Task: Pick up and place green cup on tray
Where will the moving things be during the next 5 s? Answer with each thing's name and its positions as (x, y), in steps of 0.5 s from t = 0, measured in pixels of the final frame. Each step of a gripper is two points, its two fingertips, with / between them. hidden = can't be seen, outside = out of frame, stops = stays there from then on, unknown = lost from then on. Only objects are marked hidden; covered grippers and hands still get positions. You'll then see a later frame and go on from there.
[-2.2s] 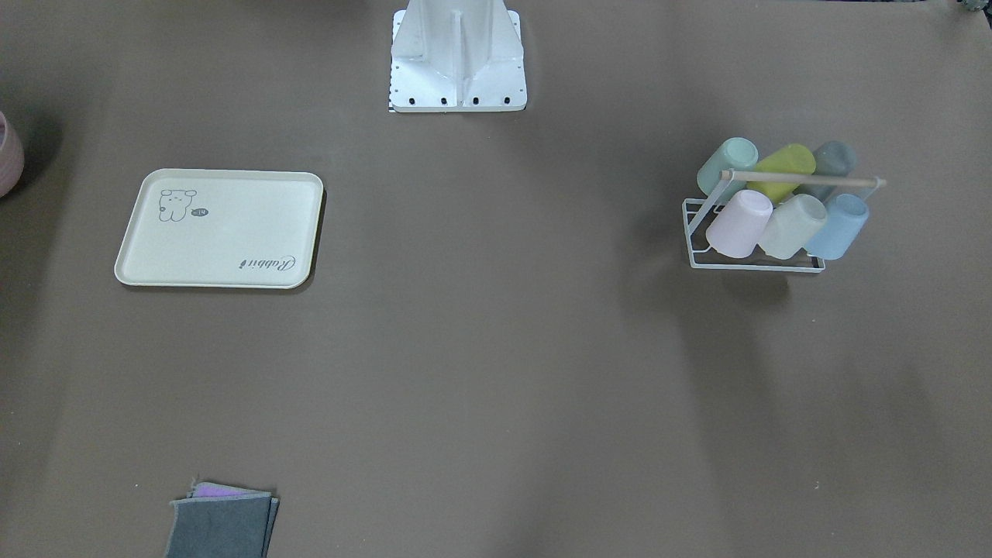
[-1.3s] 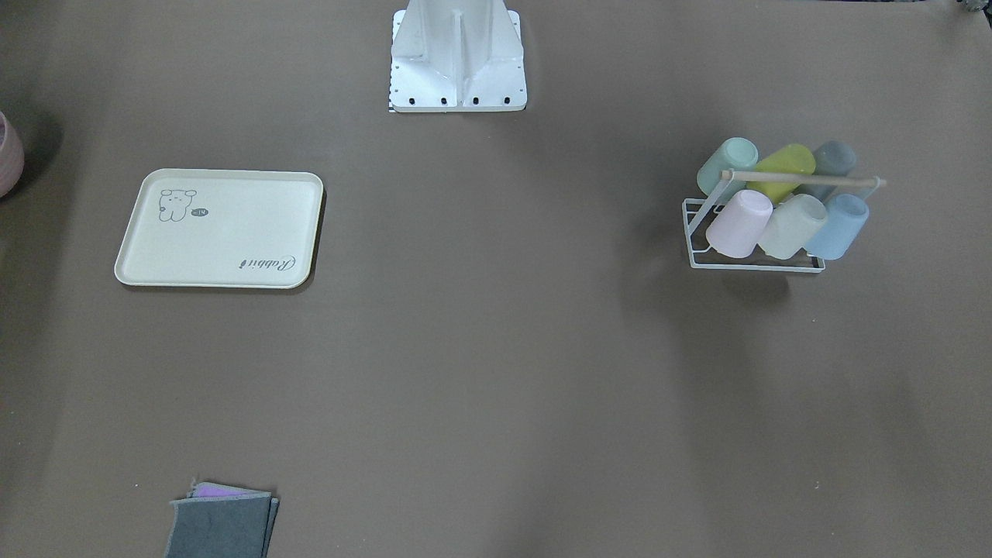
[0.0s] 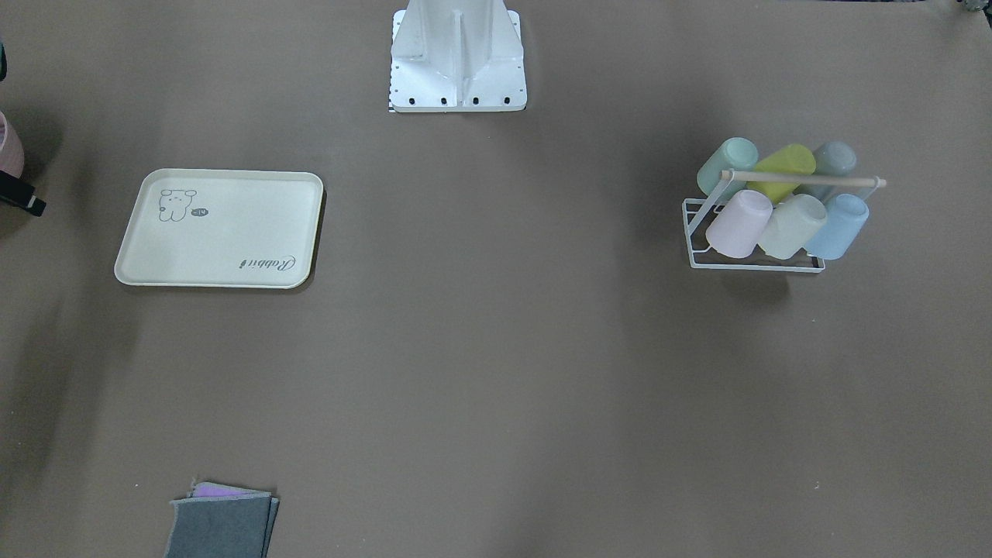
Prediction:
robot's left gripper: outside outside outside/(980, 170) (984, 172)/(922, 169) (915, 164)/(856, 164) (864, 159)/(806, 160) (826, 138)/(770, 139) (828, 117)/(772, 117) (800, 115)/(745, 115) (737, 123)/(682, 127) (682, 115)/(623, 119)
robot's right gripper: (42, 210)/outside (86, 225)/(30, 222) (110, 235)/(56, 228) (143, 238)/(92, 234) (156, 239)/(113, 236) (152, 234)/(117, 232) (146, 229)/(119, 227) (143, 229)/(119, 226) (141, 230)/(123, 228) (138, 231)/(127, 229) (135, 232)/(130, 232)

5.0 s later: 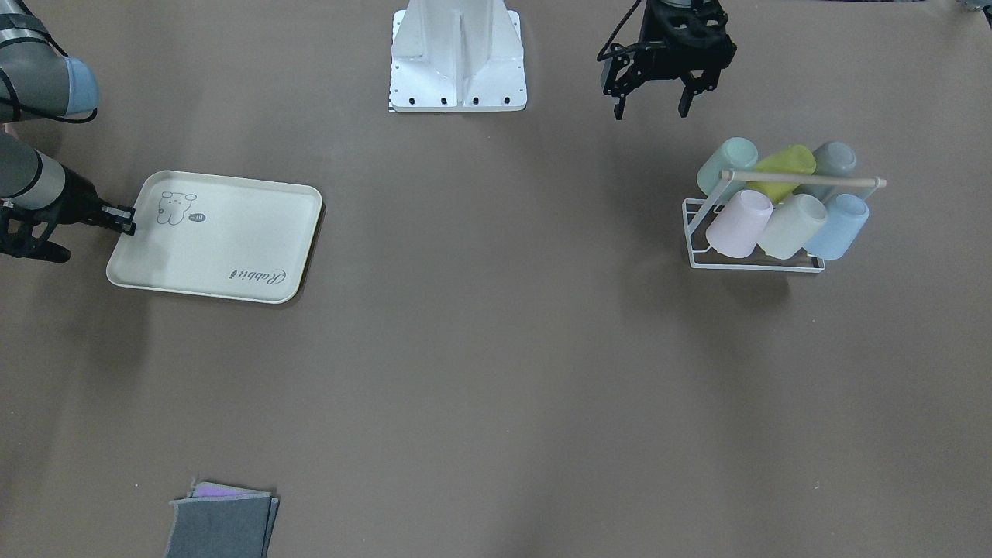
white rectangular tray: (215, 237) (220, 237) (224, 230) (233, 220) (275, 229) (317, 238) (365, 242) (431, 232) (487, 221) (511, 206) (508, 206)
robot's left gripper: (681, 116)/(622, 118) (675, 121)/(617, 116) (677, 118)/(628, 110) (681, 125)/(646, 112) (684, 116)/(668, 100) (674, 131)/(679, 110) (669, 144)/(686, 120) (685, 143)/(707, 115) (694, 149)/(719, 120) (692, 160)/(722, 132) (695, 170)/(727, 144)
robot's right gripper: (135, 232)/(131, 232) (137, 231)/(134, 230) (141, 221)/(138, 221) (137, 207)/(134, 207) (130, 202)/(127, 203) (179, 226)/(176, 227) (272, 254)/(269, 255) (344, 246)/(341, 246) (398, 229)/(395, 229) (426, 216)/(423, 216) (420, 215)/(417, 216)

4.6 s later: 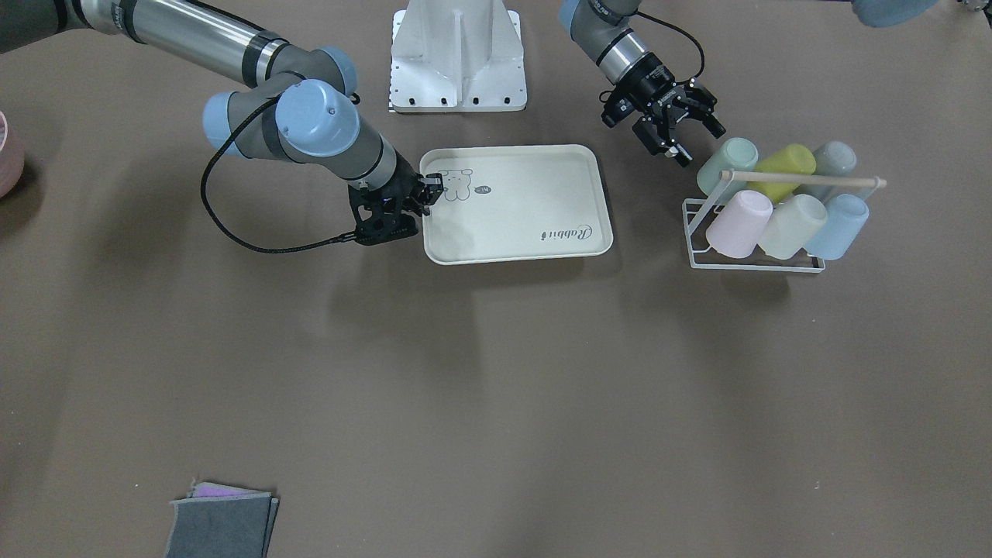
white rectangular tray: (516, 203) (505, 207) (499, 212) stops
mint green cup: (727, 167) (727, 167) (727, 167) (727, 167) (727, 167) (728, 167) (730, 166) (731, 164) (735, 160) (738, 155) (742, 149)
robot's left gripper: (692, 163)/(722, 135) (698, 172)/(730, 145) (710, 179)/(741, 153) (717, 186)/(747, 159) (715, 190)/(746, 162) (708, 197)/(739, 169) (704, 196)/(735, 168) (711, 195)/(741, 168) (713, 193)/(741, 168) (716, 186)/(744, 162) (719, 180)/(746, 155)
robot's right gripper: (427, 214)/(424, 215) (418, 215)/(415, 216) (415, 215)/(413, 215) (421, 216)/(405, 217) (418, 228)/(370, 231) (342, 257)/(290, 264) (282, 279)/(228, 285) (194, 301)/(138, 306) (61, 303)/outside outside outside

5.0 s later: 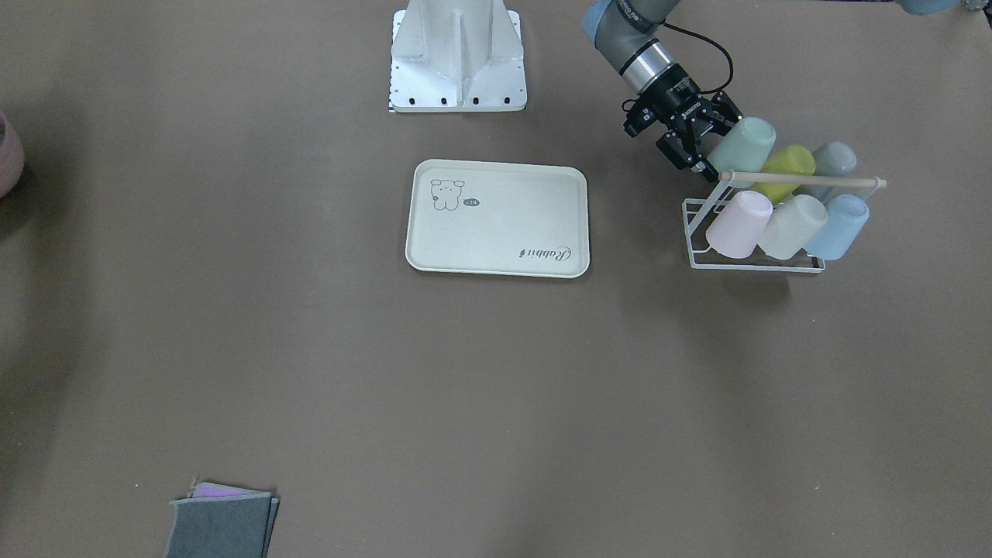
mint green cup: (742, 149) (746, 141) (749, 133) (751, 125) (749, 124) (747, 122) (742, 130) (744, 134) (752, 130) (742, 133) (722, 141)
robot's left gripper: (719, 179)/(747, 155) (721, 171)/(749, 146) (726, 160)/(754, 134) (727, 153)/(755, 128) (719, 145)/(746, 120) (720, 147)/(747, 123) (719, 158)/(745, 137) (701, 170)/(721, 154) (724, 164)/(743, 147) (721, 162)/(737, 149) (695, 166)/(706, 158)

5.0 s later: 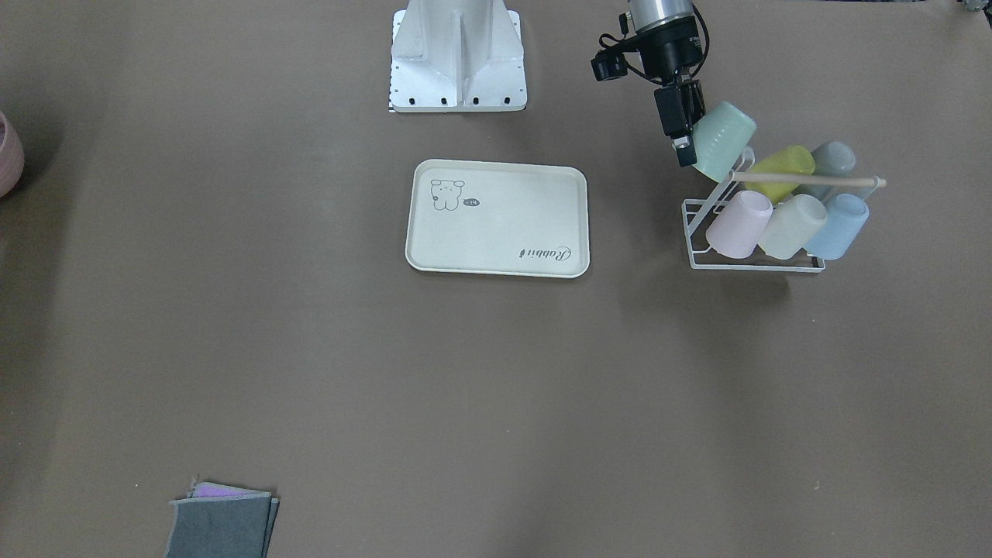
mint green cup: (721, 141) (687, 150) (654, 158) (622, 166) (598, 167) (575, 167) (558, 177) (542, 188) (529, 198) (526, 204) (523, 210)
robot's left gripper: (692, 166)/(703, 158) (660, 172)/(665, 169) (628, 173)/(627, 174) (600, 174)/(594, 176) (569, 164)/(558, 166) (561, 168)/(543, 167) (554, 178)/(531, 171) (537, 194)/(512, 182) (527, 208)/(502, 195) (523, 217)/(497, 203) (529, 217)/(502, 202)

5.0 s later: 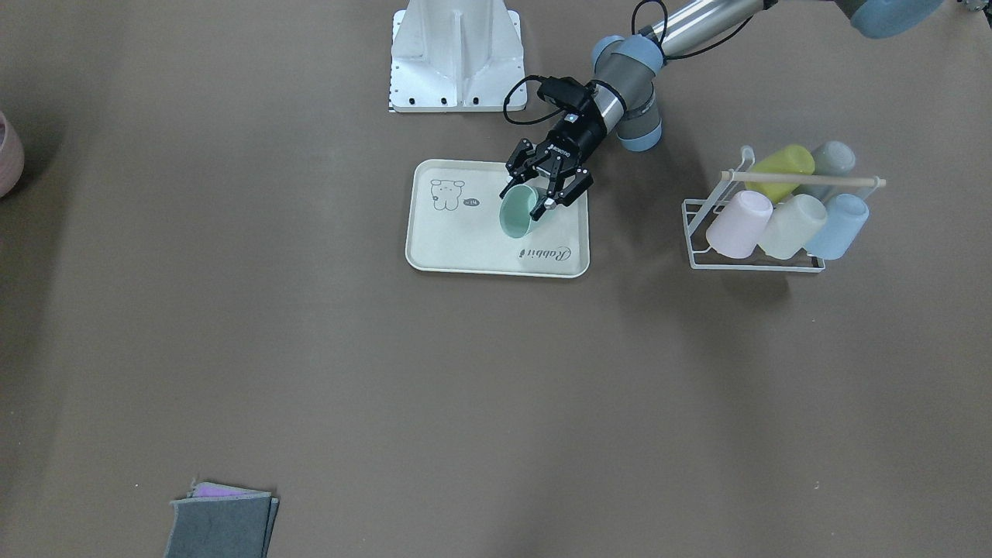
mint green cup: (522, 211) (524, 212) (525, 213) (530, 218) (537, 224) (537, 227) (528, 225) (517, 222) (496, 214) (488, 209) (482, 205)
robot's left gripper: (530, 218)/(503, 202) (537, 221)/(509, 205) (538, 221)/(508, 203) (541, 223)/(510, 205) (550, 229)/(517, 210) (556, 238)/(522, 218) (551, 237)/(518, 216) (531, 232)/(498, 211) (506, 223)/(474, 201) (497, 217)/(464, 194) (498, 217)/(464, 194)

